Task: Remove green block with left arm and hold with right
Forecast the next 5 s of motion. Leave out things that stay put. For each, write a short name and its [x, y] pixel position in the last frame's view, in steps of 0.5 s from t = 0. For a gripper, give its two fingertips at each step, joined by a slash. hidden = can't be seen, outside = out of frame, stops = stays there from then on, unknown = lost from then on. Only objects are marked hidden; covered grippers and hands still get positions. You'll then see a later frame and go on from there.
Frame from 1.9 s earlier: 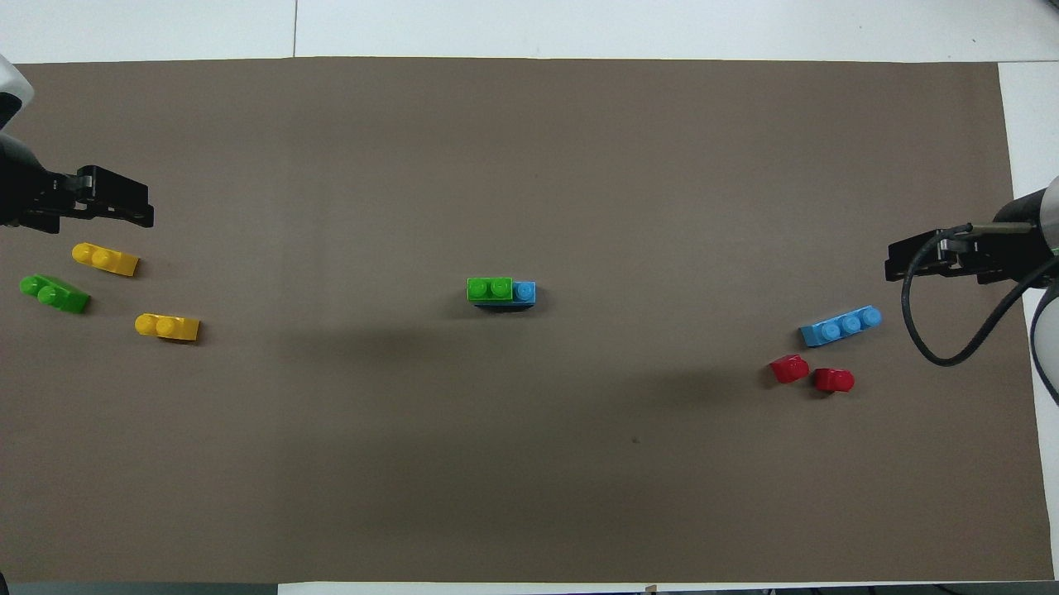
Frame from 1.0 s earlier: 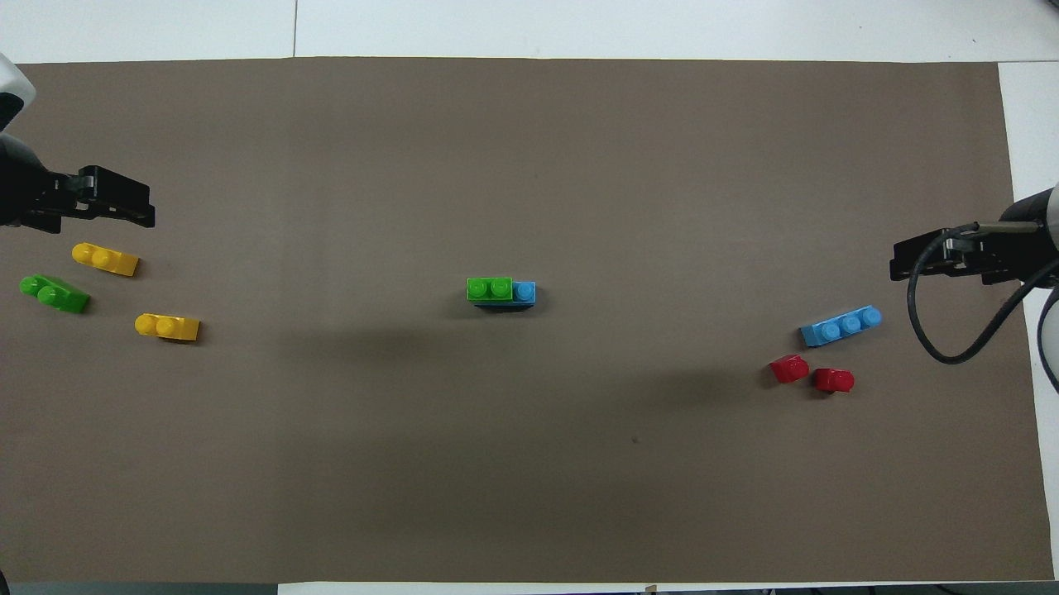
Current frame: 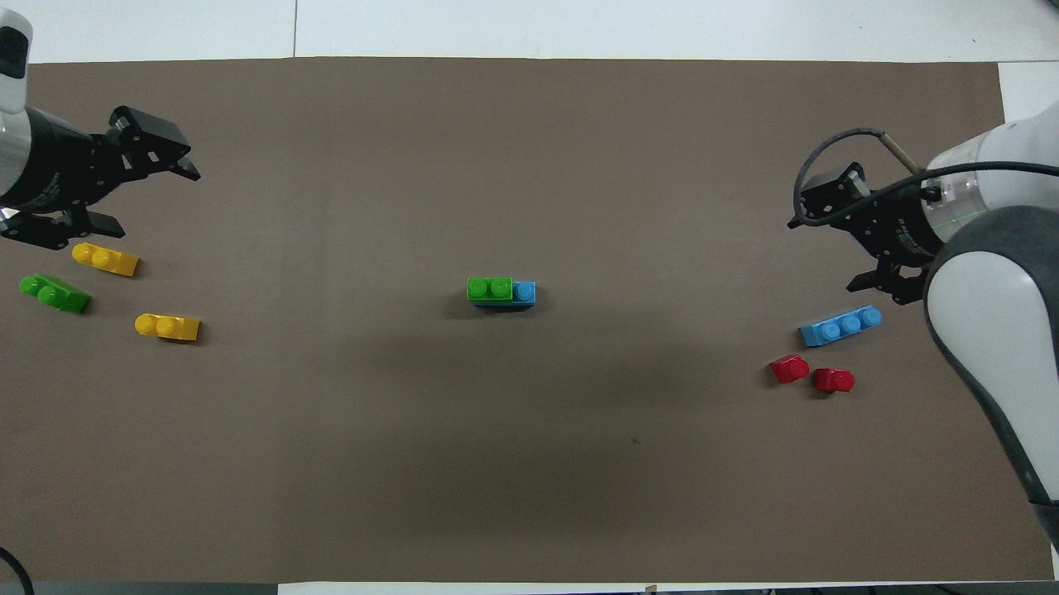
green block: [490, 289] [490, 289] [490, 289] [490, 289] [490, 289] [490, 289] [490, 289] [490, 289] [490, 289] [490, 288] [471, 273]
robot's left gripper: [186, 171]/[115, 224] [297, 180]/[259, 259] [362, 217]/[350, 299] [425, 232]/[428, 305] [452, 242]/[459, 310] [458, 253]/[469, 315] [469, 254]/[481, 314] [469, 252]/[482, 311] [470, 261]/[478, 305] [477, 276]/[480, 298] [459, 262]/[463, 285]
robot's right gripper: [852, 281]/[796, 224] [709, 270]/[685, 207] [633, 276]/[617, 216] [583, 289]/[574, 233] [545, 309]/[539, 255] [534, 317]/[529, 264] [530, 317]/[527, 275] [528, 306]/[527, 285] stops

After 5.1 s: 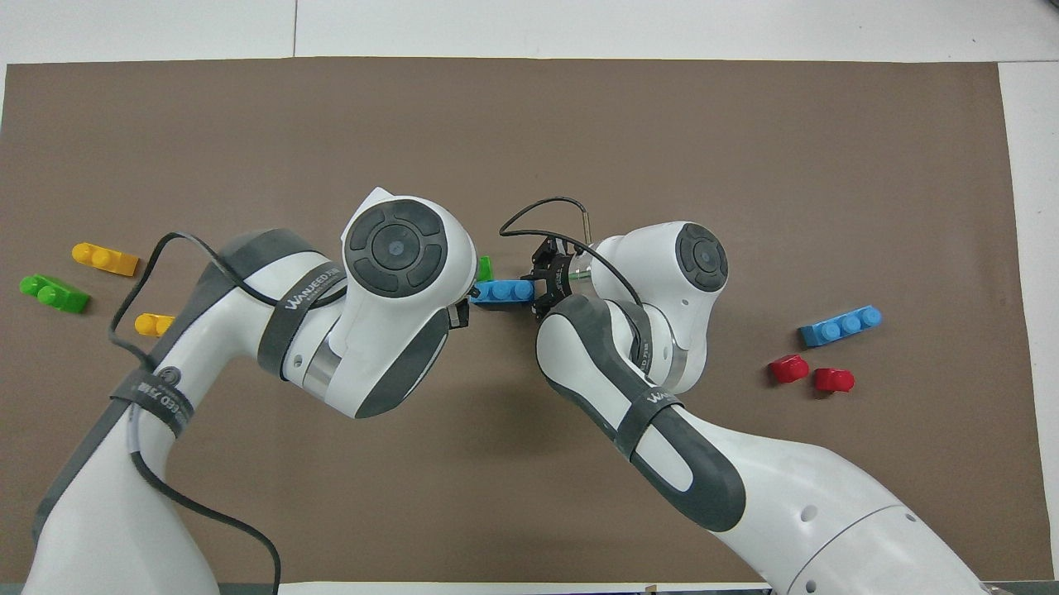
green block: [467, 269] [376, 249] [240, 231] [203, 233] [217, 238] stops
long blue block: [503, 291] [555, 259] [732, 241] [773, 267] [776, 281] stops
robot's left gripper: [450, 259]/[454, 283] [360, 234]/[361, 259] [226, 215]/[221, 240] [194, 216]/[186, 238] [211, 219]/[202, 239] [210, 220]/[201, 239] [212, 198]/[183, 245] [179, 177]/[127, 216] [131, 191]/[55, 213] [100, 241]/[11, 258] [108, 244]/[15, 253]
robot's right gripper: [528, 302]/[527, 281] [583, 268]/[580, 247] [757, 250]/[752, 228] [794, 275]/[789, 254] [799, 285]/[792, 264] [815, 286]/[798, 229] [861, 269]/[831, 207] [928, 291]/[854, 252] [981, 293]/[892, 290] [976, 275]/[889, 278] [984, 273]/[896, 277]

